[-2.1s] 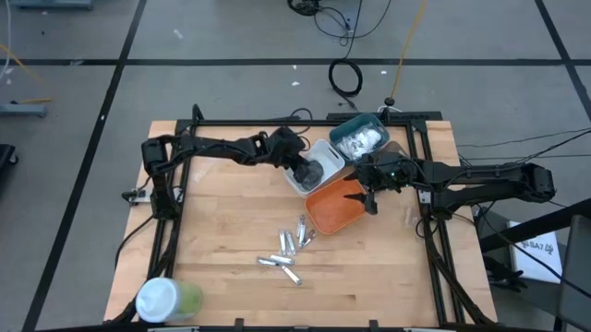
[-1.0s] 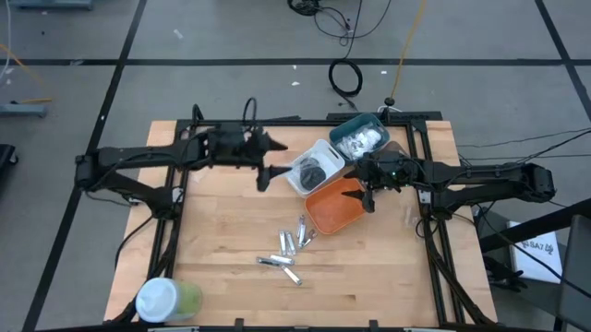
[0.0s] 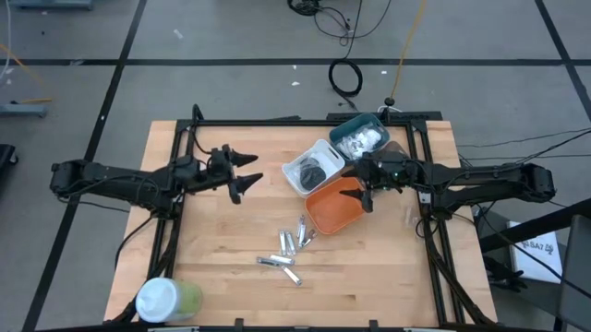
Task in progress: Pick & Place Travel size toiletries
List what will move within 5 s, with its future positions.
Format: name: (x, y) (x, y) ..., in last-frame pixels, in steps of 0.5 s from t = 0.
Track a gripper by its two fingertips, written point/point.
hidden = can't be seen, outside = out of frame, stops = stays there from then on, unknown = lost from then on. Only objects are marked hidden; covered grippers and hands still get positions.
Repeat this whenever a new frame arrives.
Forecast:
small silver tube: (268, 262) (268, 262) (268, 262) (268, 262) (268, 262) (268, 262) (268, 262) (281, 246) (299, 226) (324, 200) (347, 194)
robot's left gripper: (260, 158)/(264, 174) (265, 167)/(267, 183) (275, 218)/(274, 237) (270, 251)/(268, 271) (265, 247)/(264, 266) (268, 258)/(267, 268) (266, 268)/(266, 270) (277, 255)/(276, 256) (300, 221)/(301, 223) (326, 202)/(327, 204) (347, 195)/(348, 197)
robot's right gripper: (340, 191)/(340, 177) (341, 204)/(338, 190) (345, 241)/(336, 224) (345, 246)/(336, 229) (345, 246)/(336, 229) (346, 246)/(337, 230) (345, 243)/(337, 226) (348, 237)/(341, 221) (363, 232)/(355, 214) (378, 215)/(373, 198) (390, 208)/(385, 191)

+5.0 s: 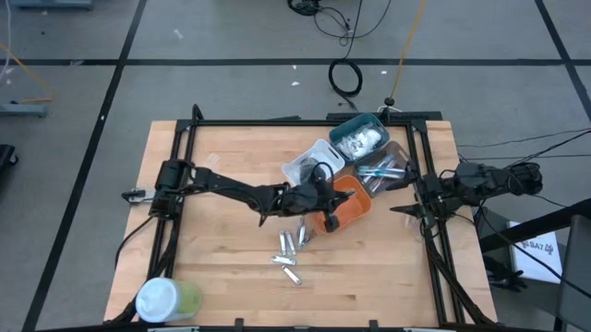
robot's left gripper: (347, 195)/(348, 197) (342, 196)/(343, 199) (341, 199)/(343, 201) (340, 196)/(344, 205) (305, 204)/(311, 216) (297, 216)/(304, 223) (296, 213)/(304, 219) (295, 216)/(303, 221) (289, 221)/(297, 227) (290, 222)/(298, 227) (292, 222)/(295, 224)

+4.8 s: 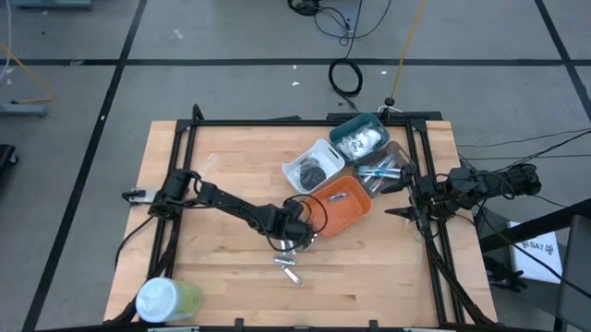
robot's left gripper: (290, 222)/(297, 226) (293, 222)/(294, 223) (295, 217)/(296, 218) (319, 214)/(320, 215) (336, 199)/(336, 200) (336, 209)/(336, 210) (335, 208)/(337, 211) (332, 211)/(336, 222) (283, 234)/(285, 245) (273, 236)/(273, 245) (274, 237)/(271, 245)

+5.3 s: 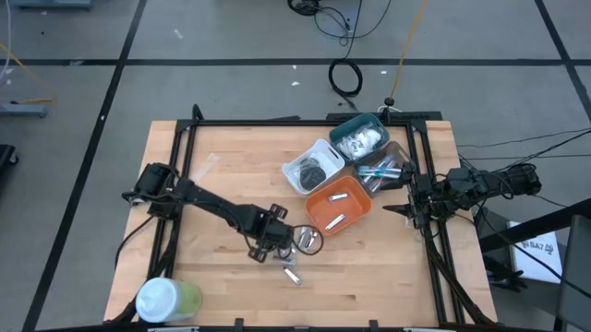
robot's left gripper: (278, 232)/(274, 240) (279, 235)/(275, 242) (274, 249)/(272, 253) (273, 249)/(273, 251) (305, 240)/(305, 242) (337, 213)/(337, 215) (332, 209)/(335, 212) (334, 210)/(336, 216) (310, 227)/(311, 234) (289, 239)/(290, 247) (290, 236)/(290, 243)

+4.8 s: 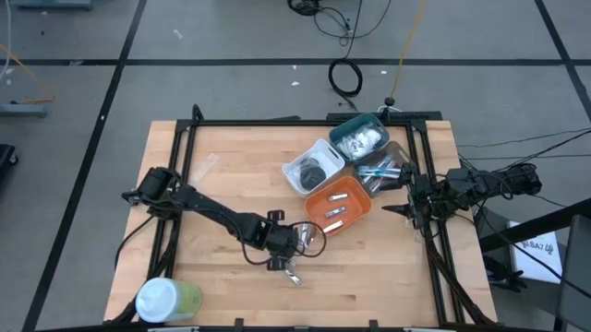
small silver tube: (295, 244) (295, 244) (295, 244) (297, 244) (299, 240) (304, 231) (321, 211) (327, 203) (327, 205) (325, 207) (323, 210)
robot's left gripper: (288, 237)/(288, 245) (294, 244)/(293, 252) (294, 243)/(294, 250) (293, 246)/(293, 252) (292, 250)/(292, 251) (297, 240)/(297, 241) (325, 207)/(325, 207) (331, 204)/(331, 205) (329, 206)/(331, 209) (328, 204)/(332, 210) (321, 205)/(325, 218)

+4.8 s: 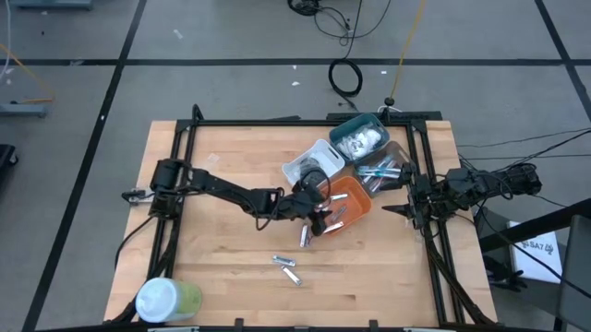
small silver tube: (304, 236) (304, 236) hidden hidden hidden hidden hidden hidden (332, 207) (331, 212) (329, 214)
robot's left gripper: (327, 200)/(333, 211) (303, 234)/(304, 248) (302, 226)/(307, 234) (301, 222)/(307, 228) (285, 225)/(291, 232) (279, 230)/(285, 234) (283, 230)/(284, 232) (323, 218)/(324, 220) (334, 207)/(335, 208) (334, 207)/(337, 213) (319, 221)/(323, 232)

